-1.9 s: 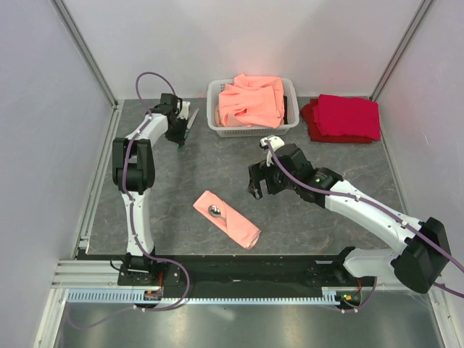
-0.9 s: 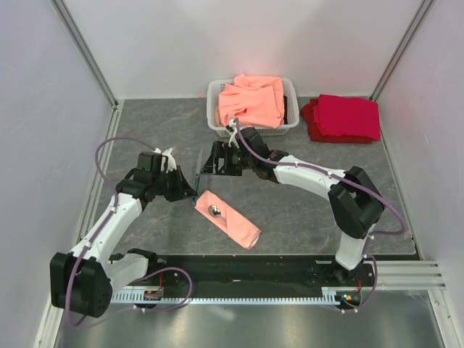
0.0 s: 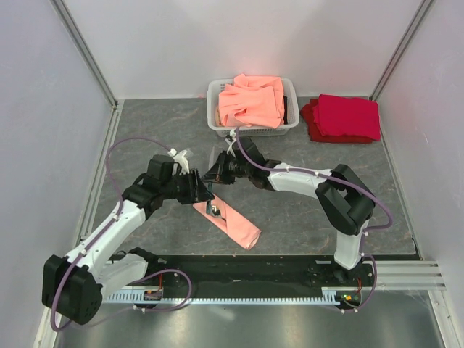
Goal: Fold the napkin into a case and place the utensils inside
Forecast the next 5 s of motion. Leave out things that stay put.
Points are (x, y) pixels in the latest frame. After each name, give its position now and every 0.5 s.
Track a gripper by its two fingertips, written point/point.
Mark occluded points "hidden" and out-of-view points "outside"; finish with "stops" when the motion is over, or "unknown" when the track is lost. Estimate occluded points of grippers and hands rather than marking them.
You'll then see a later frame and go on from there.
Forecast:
knife with green handle: (211, 181) (212, 178) (221, 179) (226, 175) (226, 171) (222, 165) (220, 170) (219, 173) (223, 175) (227, 169) (226, 171)
robot's left gripper: (208, 198)/(214, 197) (216, 197)/(217, 197) (227, 201)/(227, 201) (229, 200)/(229, 200) (229, 199)/(229, 199) (203, 184)/(211, 181) (205, 189)/(218, 189) (214, 187)/(224, 189) (226, 192)/(227, 192) (231, 189)/(231, 189) (231, 189)/(231, 189)
robot's right gripper: (203, 179)/(203, 179) (202, 174)/(208, 177) (223, 167)/(229, 165) (226, 168)/(229, 165) (227, 163)/(227, 163) (225, 154)/(225, 154) (224, 164)/(224, 164) (219, 165)/(219, 165) (222, 160)/(230, 160) (230, 159)/(233, 155) (228, 157)/(229, 154)

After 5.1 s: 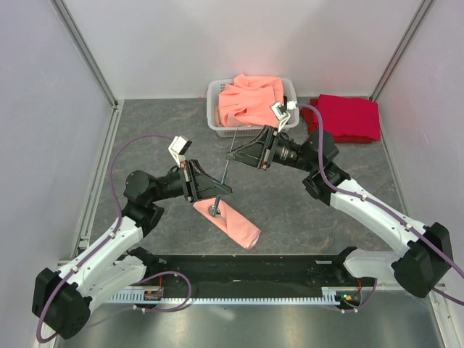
knife with green handle: (225, 172) (221, 168) (206, 174) (205, 185) (206, 191) (207, 195) (208, 199) (210, 206) (214, 208) (216, 210) (219, 213)
robot's left gripper: (231, 189)/(231, 189) (204, 172)/(209, 171) (199, 194)/(199, 194) (200, 197)/(200, 197) (202, 200)/(202, 200) (203, 202)/(203, 202) (203, 203)/(203, 203) (202, 204)/(202, 204) (202, 204)/(202, 204) (202, 205)/(202, 205) (196, 202)/(199, 199)
robot's right gripper: (227, 156)/(227, 155) (223, 152)/(223, 152) (204, 165)/(204, 165) (202, 175)/(202, 175) (202, 180)/(202, 180) (203, 185)/(203, 185) (208, 197)/(208, 197) (216, 207)/(216, 207) (220, 211)/(220, 211) (221, 213)/(221, 213) (220, 216)/(226, 208)

